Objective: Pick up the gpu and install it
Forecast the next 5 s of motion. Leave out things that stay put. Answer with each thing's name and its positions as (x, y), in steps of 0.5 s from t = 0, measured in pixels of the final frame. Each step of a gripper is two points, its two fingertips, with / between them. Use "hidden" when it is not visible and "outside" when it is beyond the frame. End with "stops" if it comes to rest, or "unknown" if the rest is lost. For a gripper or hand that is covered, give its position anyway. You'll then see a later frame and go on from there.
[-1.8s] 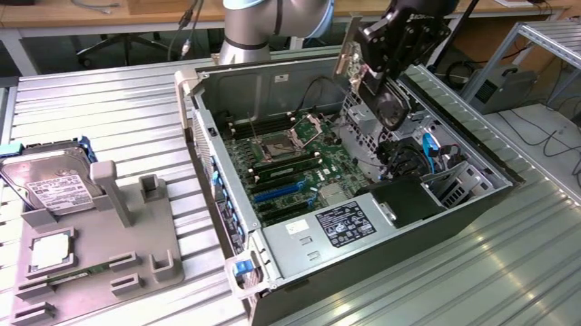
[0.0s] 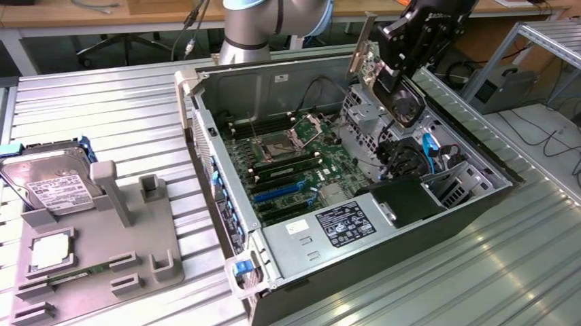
graphics card with metal bracket: (388, 82) (388, 82) (388, 82) (386, 82) (384, 83) (382, 83) (380, 84) (378, 85) stops

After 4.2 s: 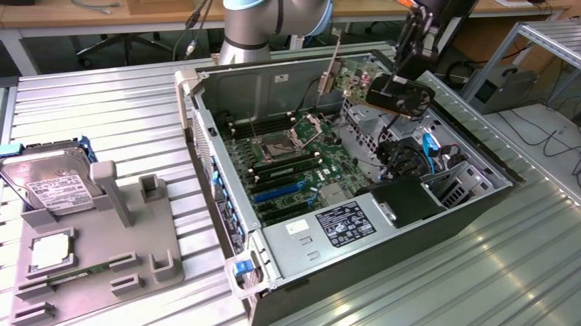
graphics card with metal bracket: (377, 86) (376, 87) (376, 88) (375, 90) (375, 92) (375, 94) (376, 96) (376, 96) (376, 96) (372, 97) (365, 98)

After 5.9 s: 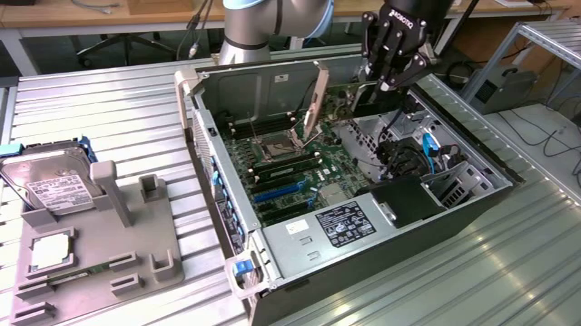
graphics card with metal bracket: (353, 100) (345, 106) (337, 112) (329, 119) (321, 125) (318, 129) (315, 133) (312, 137) (308, 141) (306, 143) (304, 146)
black two-finger gripper: (380, 103)/(376, 98) (372, 109)/(368, 104) (364, 115)/(359, 110) (355, 121)/(351, 115) (347, 127)/(343, 121) (343, 131)/(339, 125) (339, 135)/(335, 129) (335, 139)/(331, 133) (331, 142)/(327, 137) (328, 145)/(325, 140) (326, 148)/(323, 142)

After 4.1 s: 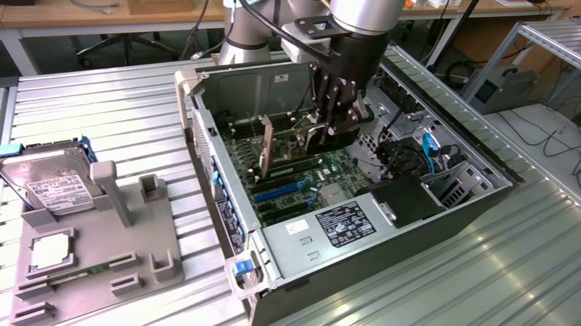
graphics card with metal bracket: (308, 141) (306, 144) (304, 147) (302, 150) (300, 154) (298, 159) (296, 162) (294, 164) (292, 166) (290, 168) (287, 171)
black two-finger gripper: (330, 143)/(327, 138) (328, 146)/(324, 140) (325, 148)/(322, 143) (323, 151)/(320, 146) (321, 155)/(318, 150) (318, 160)/(315, 154) (315, 163)/(313, 157) (313, 165)/(310, 159) (310, 167)/(307, 162) (307, 169)/(305, 164) (304, 172)/(301, 167)

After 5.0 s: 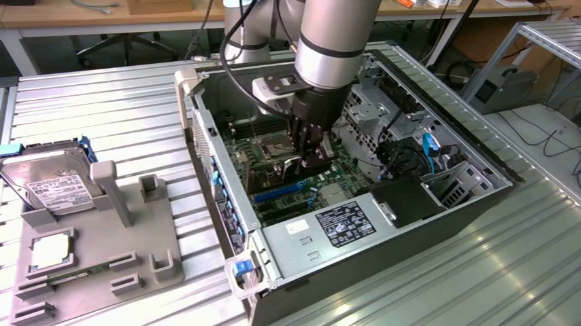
graphics card with metal bracket: (287, 171) (285, 173) (283, 174) (282, 175) (280, 176) (279, 177) (278, 177) stops
black two-finger gripper: (304, 172)/(301, 167) (301, 174)/(299, 168) (299, 175)/(296, 170) (298, 176)/(295, 171) (297, 177)/(294, 172) (296, 177)/(293, 172) (295, 177)/(292, 172) stops

